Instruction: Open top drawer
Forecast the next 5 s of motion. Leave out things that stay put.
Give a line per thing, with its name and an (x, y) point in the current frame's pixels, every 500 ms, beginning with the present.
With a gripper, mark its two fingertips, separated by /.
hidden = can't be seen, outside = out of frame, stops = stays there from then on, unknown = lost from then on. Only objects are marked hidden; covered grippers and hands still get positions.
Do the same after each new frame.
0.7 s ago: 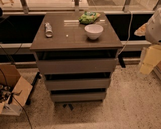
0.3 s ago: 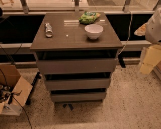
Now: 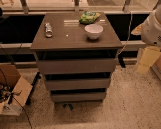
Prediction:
robot gripper with yellow fingers: (132, 33)/(138, 75) (125, 33)/(132, 73) (118, 33)/(124, 69) (116, 35)/(120, 69) (113, 40)/(116, 73) (108, 47)/(110, 79) (104, 52)/(104, 80) (102, 55)/(101, 79) (102, 57)/(101, 75) (103, 58)/(101, 71) (102, 59)/(101, 68)

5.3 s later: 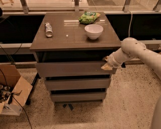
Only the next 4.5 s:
grey top drawer: (77, 64) (77, 64) (77, 65) (77, 65) (77, 66) (77, 66) (77, 68) (77, 69) (76, 71) (76, 73)
robot gripper with yellow fingers: (102, 59)/(101, 68) (102, 60)/(102, 67) (103, 60)/(102, 71) (104, 61)/(104, 77) (104, 62)/(105, 82) (106, 63)/(110, 86) (107, 65)/(113, 90) (108, 67)/(113, 92) (109, 72)/(110, 88) (109, 75)/(110, 83)

